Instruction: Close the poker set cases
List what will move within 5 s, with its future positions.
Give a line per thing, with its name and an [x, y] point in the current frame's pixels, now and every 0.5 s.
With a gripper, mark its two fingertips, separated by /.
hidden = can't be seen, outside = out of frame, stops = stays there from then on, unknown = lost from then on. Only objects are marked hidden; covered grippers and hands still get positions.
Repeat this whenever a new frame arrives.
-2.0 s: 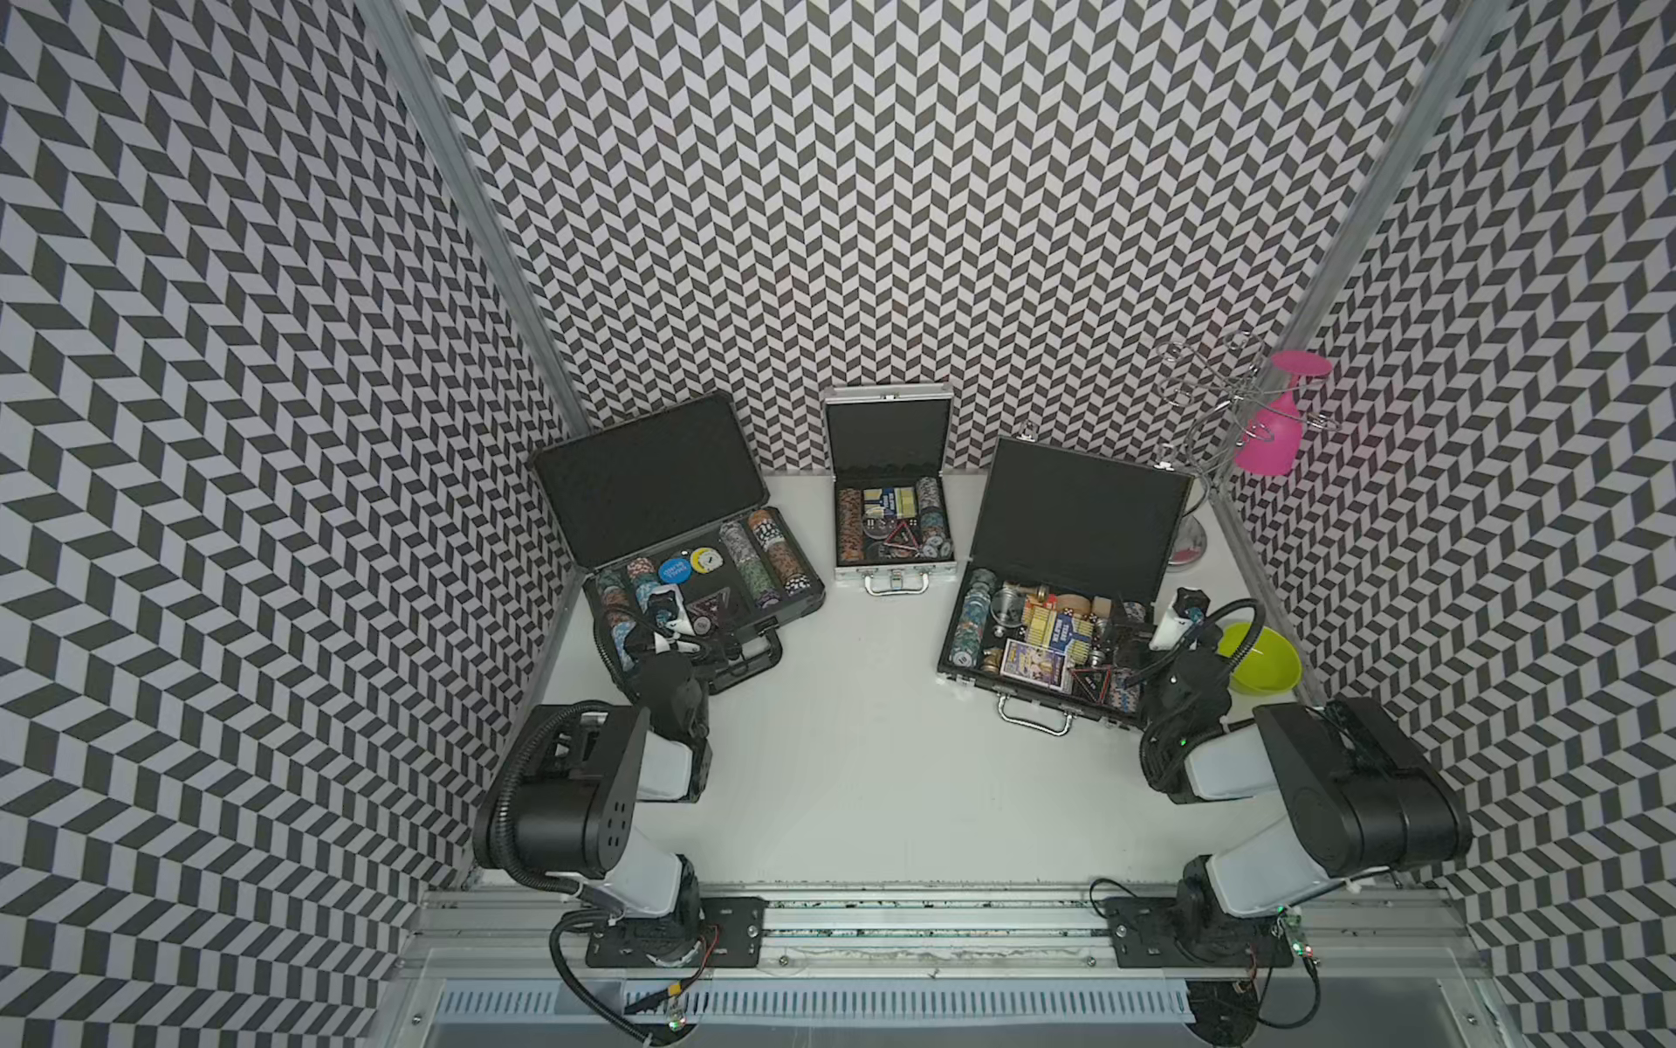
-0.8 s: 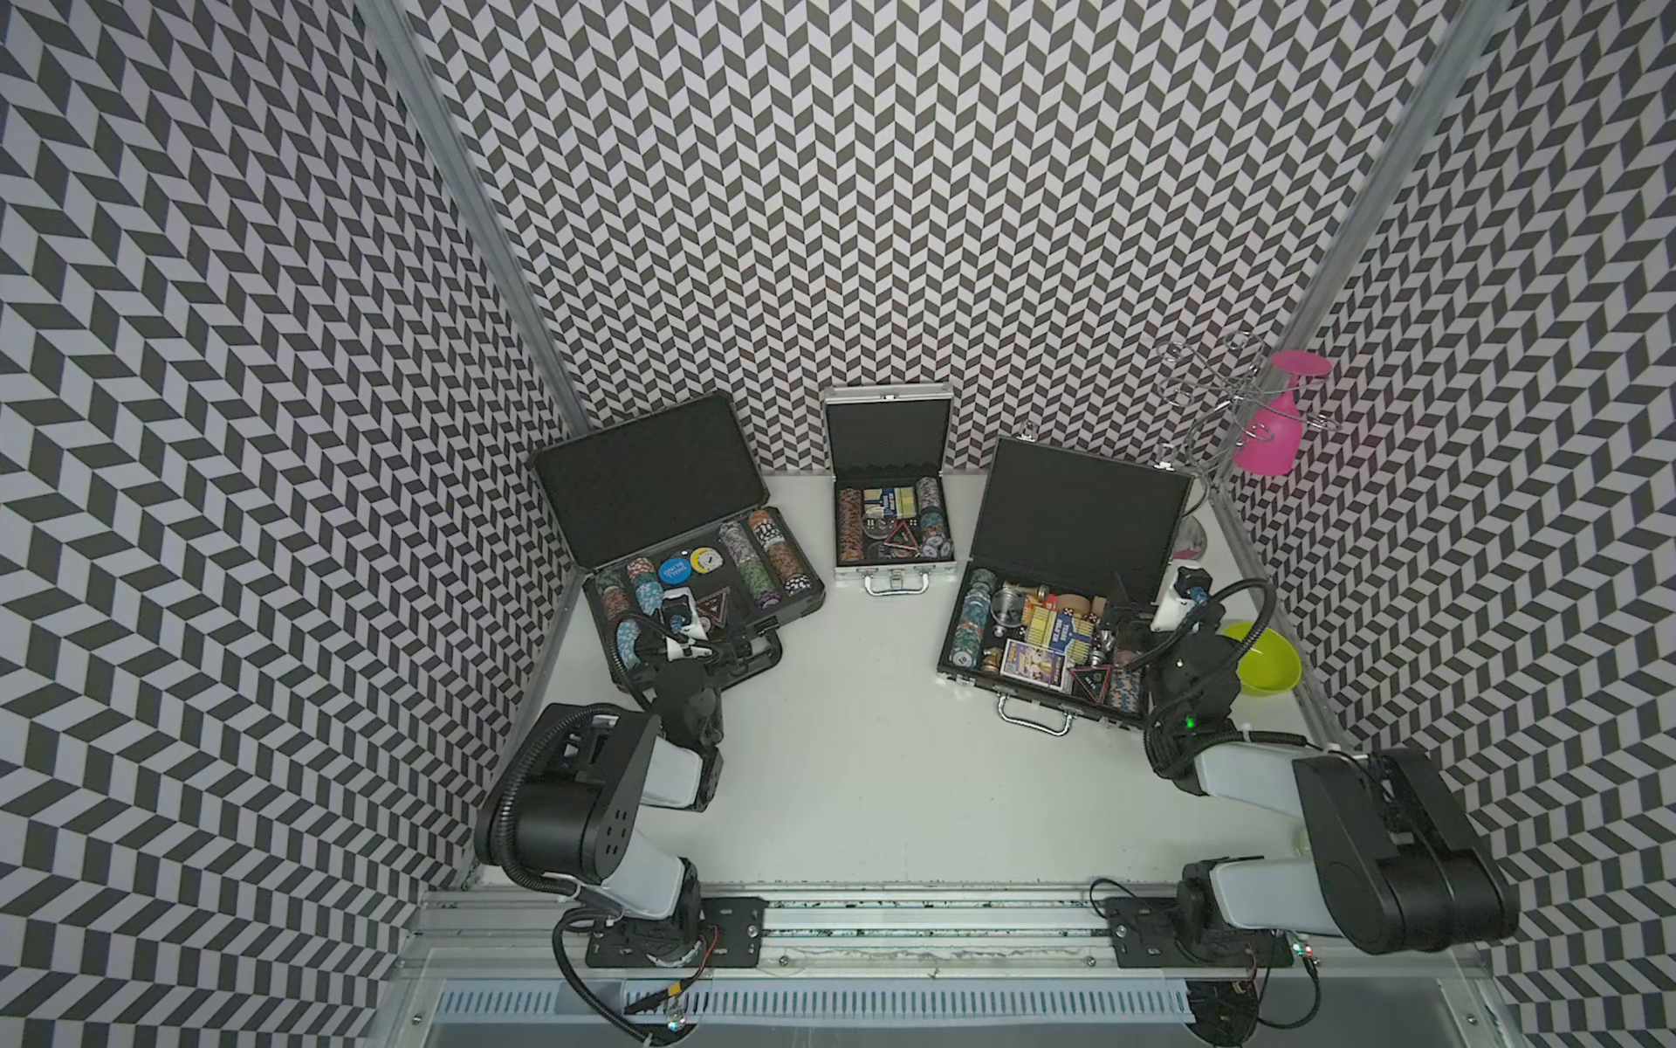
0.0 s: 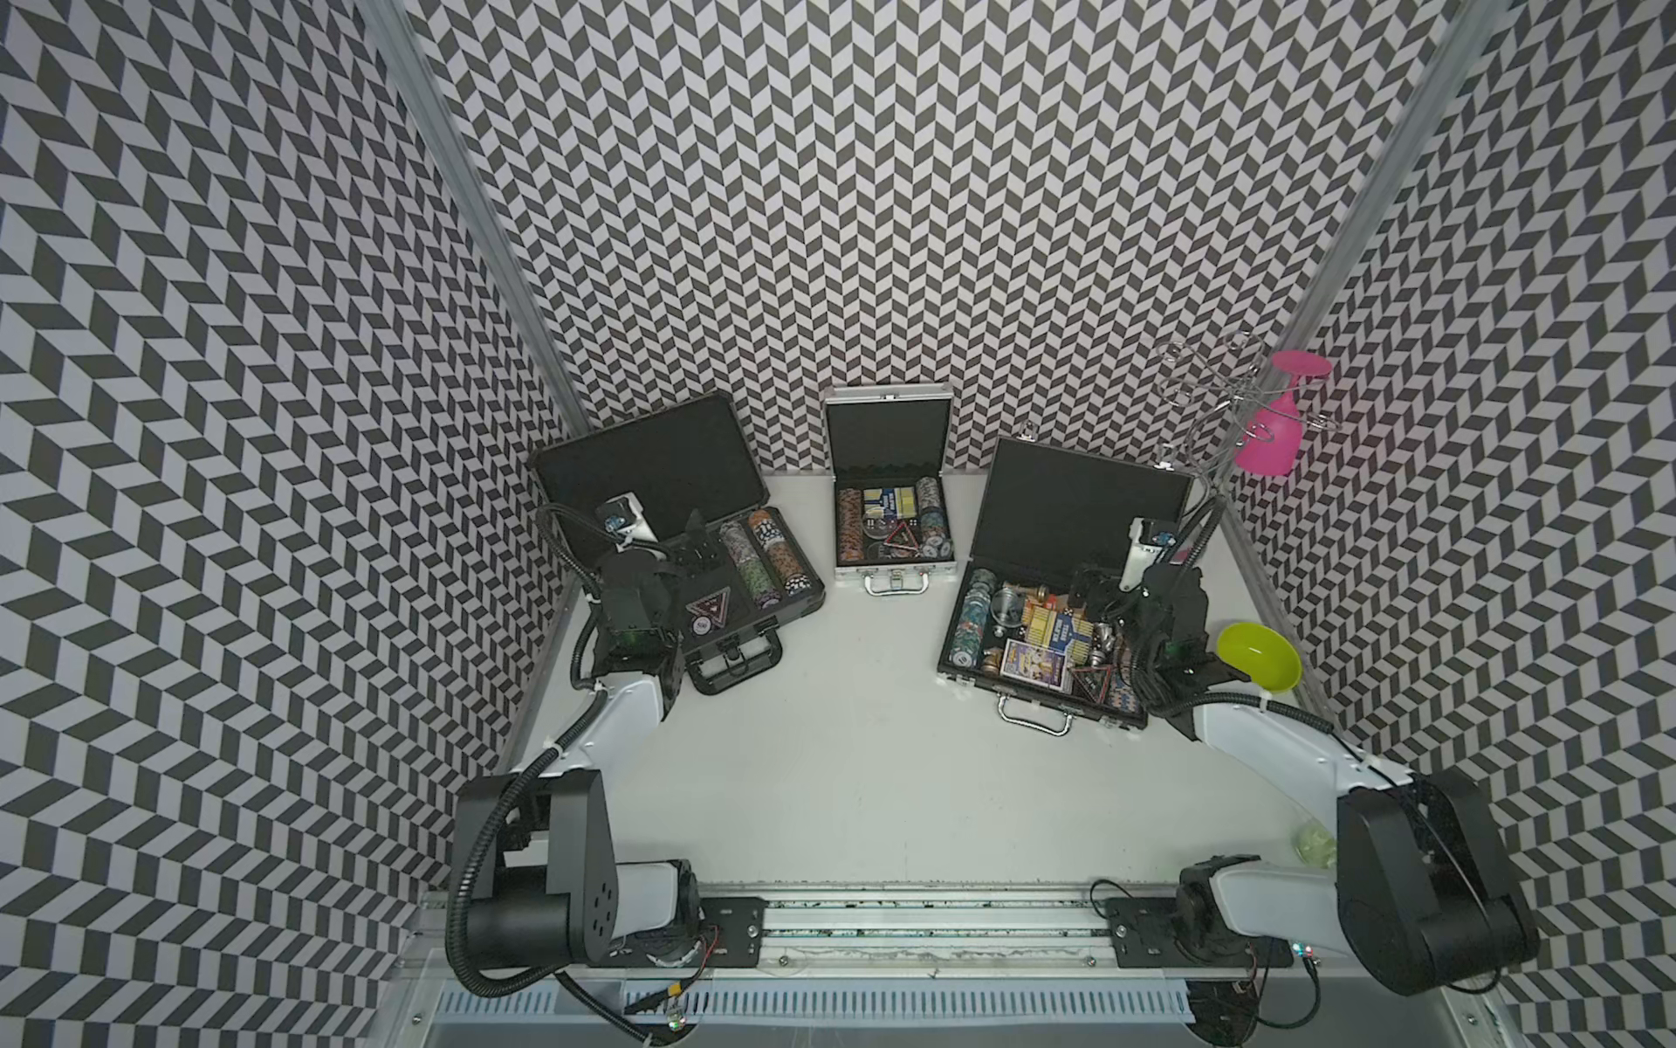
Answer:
black poker case with silver handle: [1061, 584] [1061, 584] [1061, 584] [1061, 584] [1061, 584] [1060, 585] [1058, 588] [1049, 604] [1029, 624] stops
robot's left gripper: [635, 534]/[698, 513] [836, 546]/[880, 548] [923, 621]/[947, 623] [933, 640]/[952, 642] [938, 642]/[954, 644] [935, 641]/[950, 644] [945, 644]/[948, 645] [932, 664]/[936, 665] [902, 696]/[906, 696] stops
robot's right gripper: [1075, 557]/[1135, 564] [1076, 602]/[1121, 613] [1069, 611]/[1109, 621] [1055, 618]/[1094, 626] [1044, 622]/[1083, 630] [1045, 615]/[1086, 622] [1049, 608]/[1090, 616] [1053, 603]/[1096, 611] [1075, 603]/[1119, 614] [1124, 612]/[1164, 627] [1113, 618]/[1140, 628]

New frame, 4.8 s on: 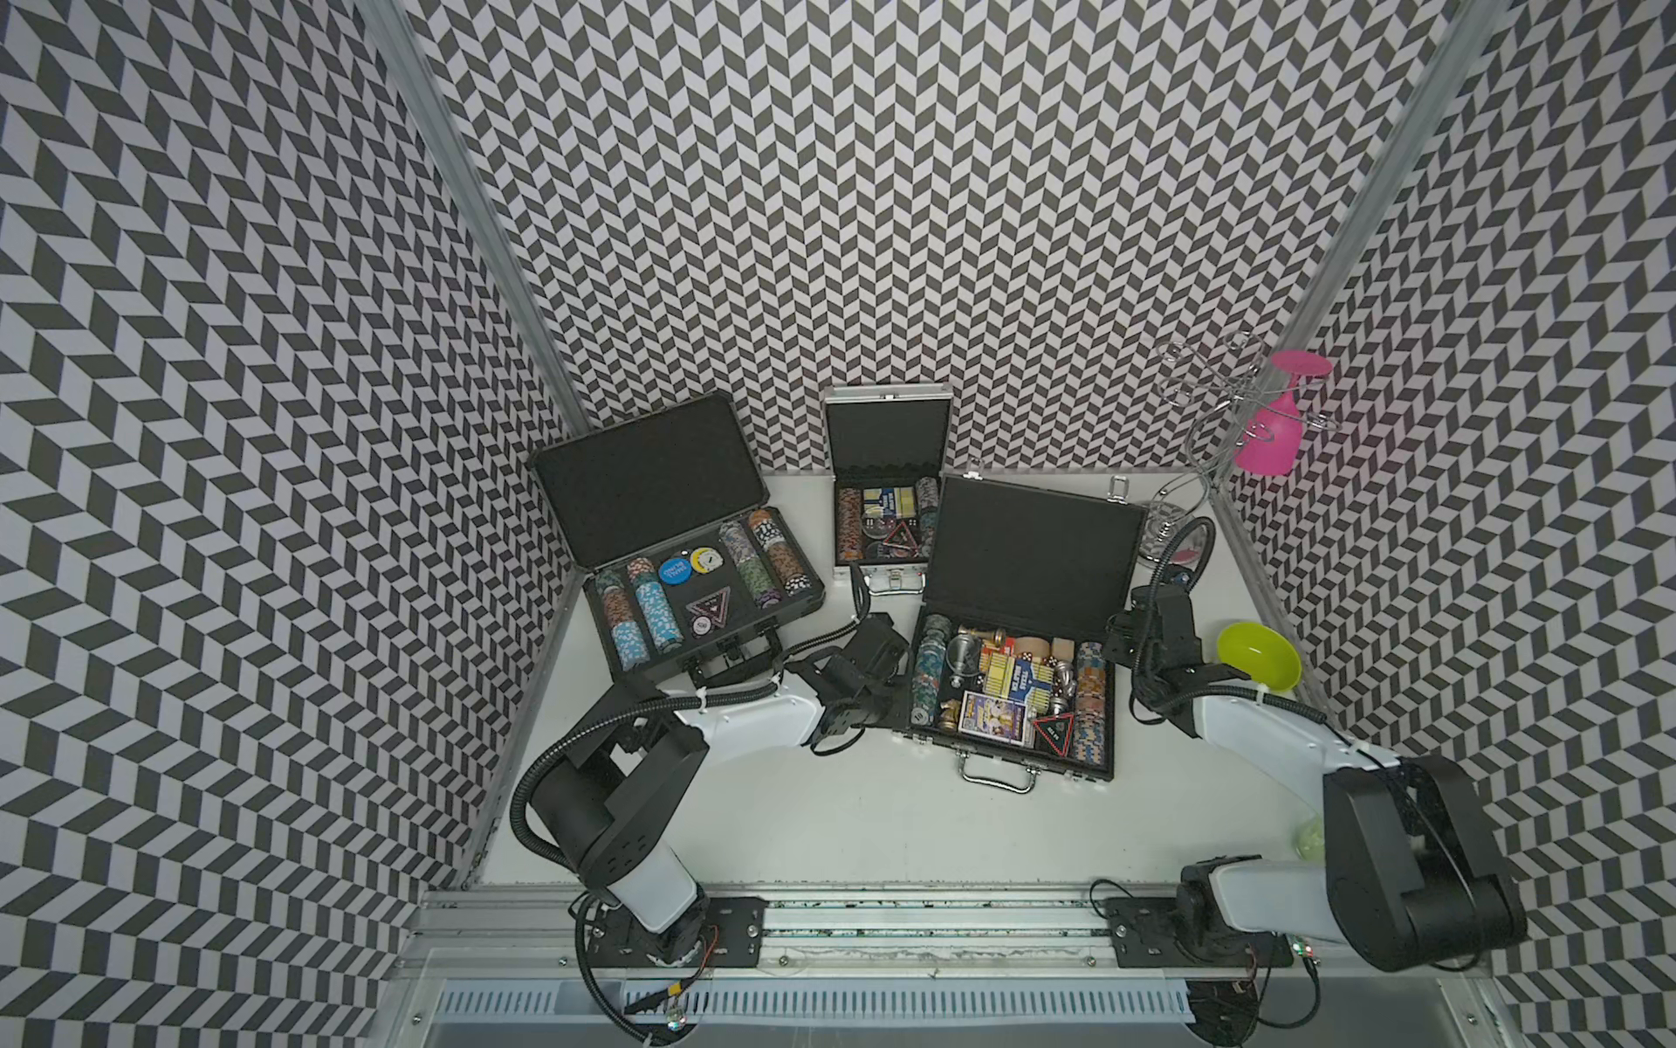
black poker case with silver handle: [1021, 629] [1021, 629] [1021, 629] [1008, 629] [972, 631] [940, 629] stops
robot's left gripper: [900, 702]/[903, 702] [900, 702]/[903, 702] [900, 702]/[903, 702] [891, 706]/[894, 706] [861, 719]/[865, 718] [835, 726]/[839, 725] [822, 710]/[835, 707] [796, 636]/[838, 626] [783, 563]/[833, 549] [809, 534]/[852, 534] [832, 530]/[870, 536]
robot's right gripper: [1116, 620]/[1150, 633] [1117, 615]/[1135, 622] [1112, 610]/[1117, 612] [1098, 608]/[1103, 609] [1055, 599]/[1060, 600] [1022, 592]/[1028, 592] [1007, 589]/[1028, 588] [1012, 571]/[1046, 570] stops

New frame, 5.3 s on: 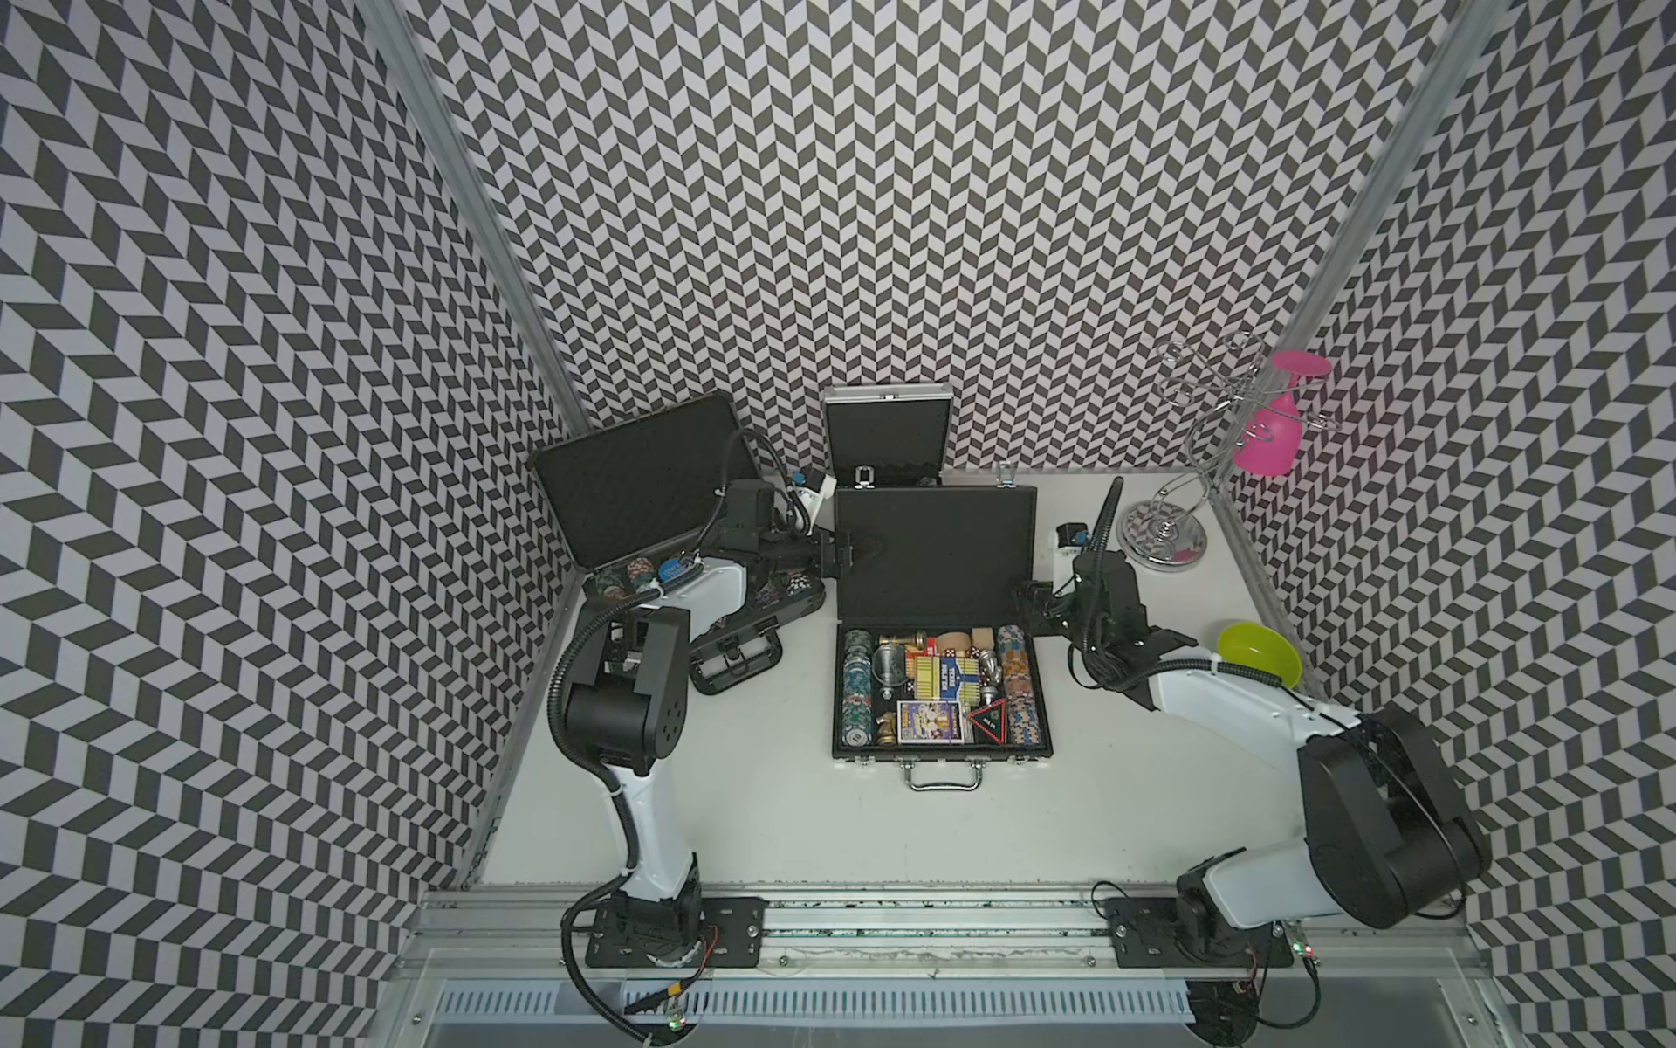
black poker case with silver handle: [940, 629] [940, 631] [943, 636] [943, 646] [945, 663] [945, 665] [945, 673] [944, 686] stops
robot's left gripper: [845, 537]/[881, 546] [845, 529]/[880, 542] [841, 530]/[878, 547] [840, 546]/[882, 565] [841, 569]/[886, 589] [833, 585]/[880, 605] [815, 552]/[863, 560] [800, 596]/[847, 576] [813, 622]/[863, 603] [822, 636]/[873, 621] [828, 657]/[882, 649]
robot's right gripper: [1010, 586]/[1045, 585] [1010, 594]/[1044, 592] [1030, 622]/[1062, 630] [1030, 614]/[1056, 627] [1035, 603]/[1055, 621] [1035, 604]/[1053, 623] [1038, 618]/[1057, 637] [1035, 657]/[1054, 675] [1038, 680]/[1057, 698] [1053, 673]/[1076, 689] [1045, 623]/[1075, 633]

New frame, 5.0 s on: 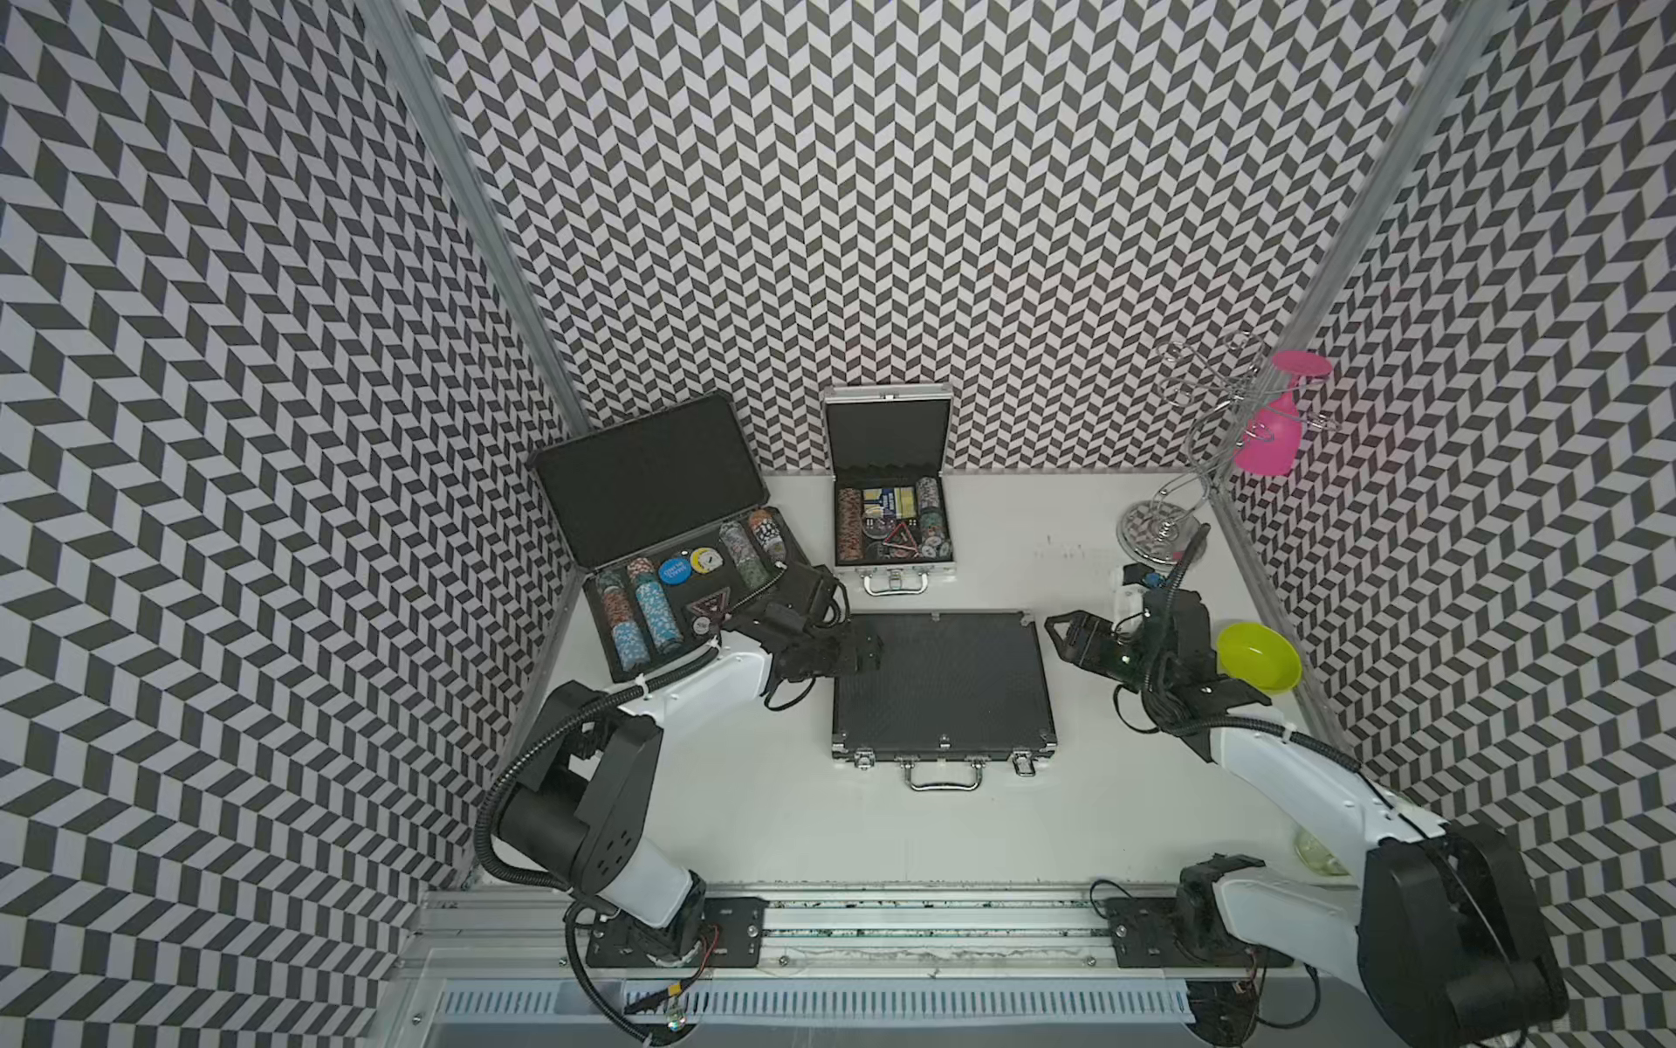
black poker case with silver handle: [943, 692] [941, 687] [935, 676] [931, 658] [927, 639] stops
robot's left gripper: [828, 657]/[882, 649] [837, 677]/[882, 670] [834, 659]/[869, 653] [829, 626]/[864, 619] [826, 622]/[864, 616] [911, 586]/[931, 588] [955, 656]/[956, 656] [953, 660]/[954, 660] stops
robot's right gripper: [1045, 623]/[1075, 633] [1008, 668]/[1037, 674] [1008, 649]/[1026, 654] [996, 615]/[1014, 620] [994, 620]/[1017, 626] [1014, 649]/[1043, 654] [1022, 687]/[1049, 692] [1007, 712]/[1031, 718] [1004, 724]/[1026, 731] [1020, 702]/[1041, 707] [1006, 693]/[1023, 697]

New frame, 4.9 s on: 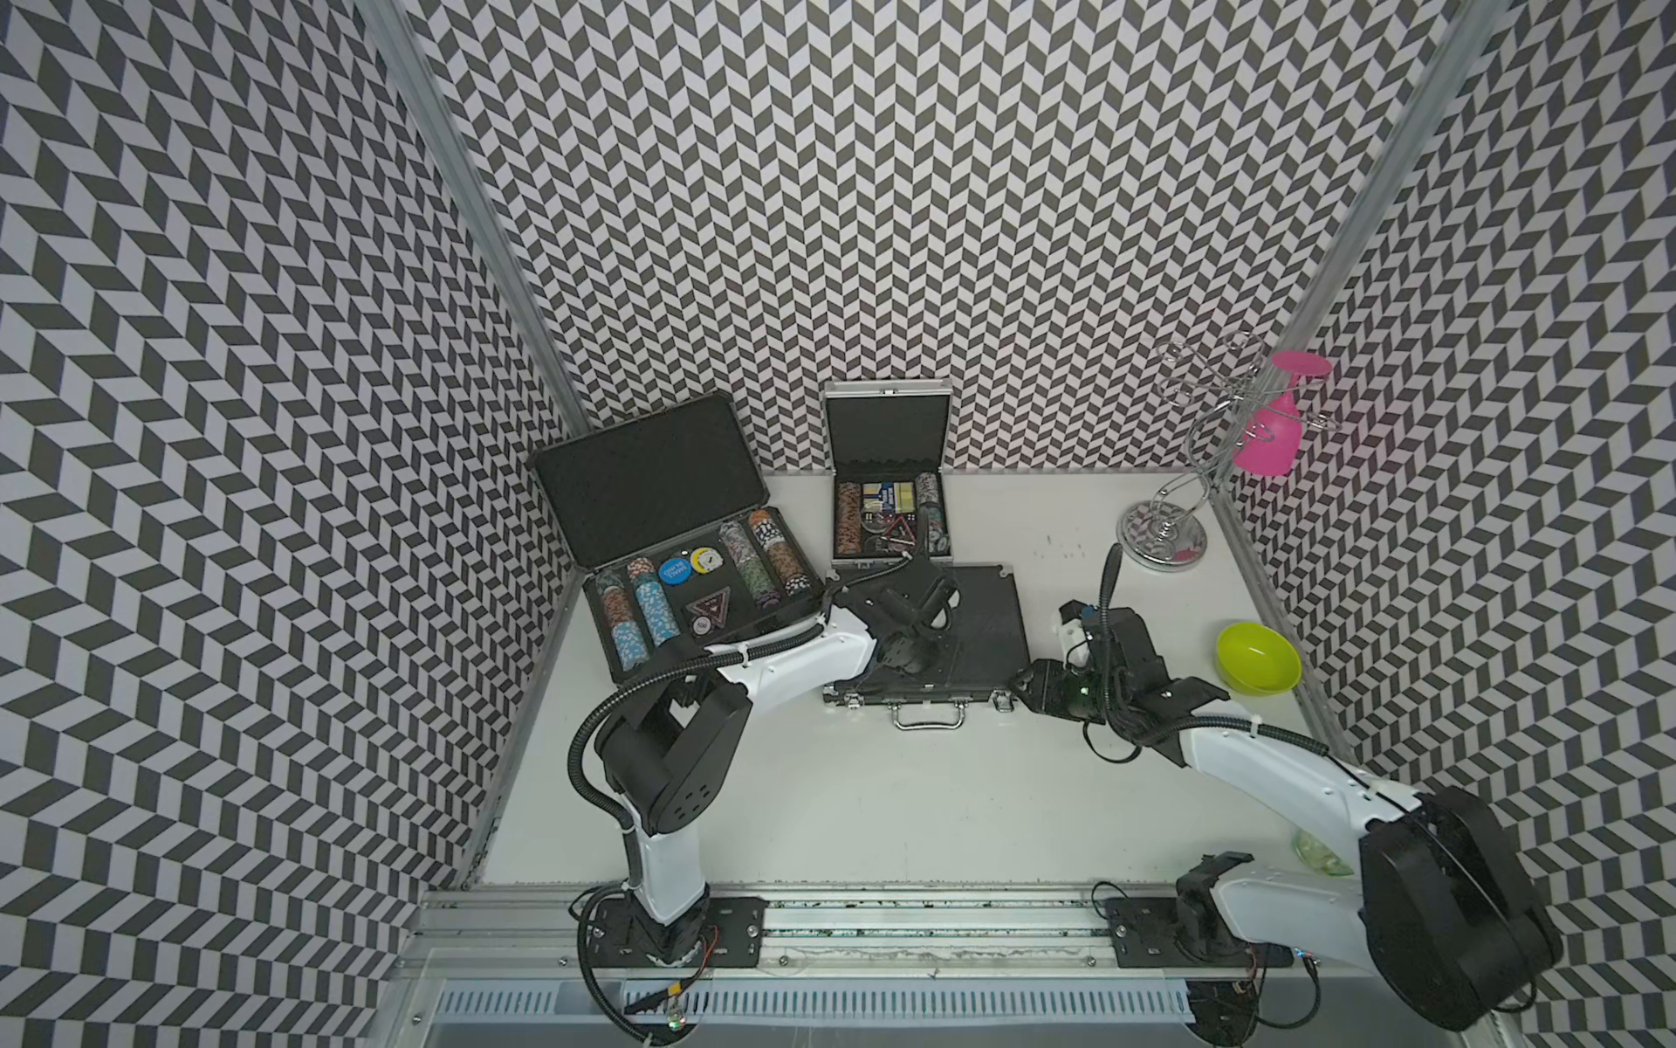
robot's right gripper: [1008, 684]/[1026, 687] [1006, 706]/[1020, 710] [1011, 723]/[1023, 726] [1011, 714]/[1043, 721] [1004, 701]/[1048, 699] [1006, 694]/[1043, 692] [1008, 709]/[1042, 712] [1008, 707]/[1040, 709] stops

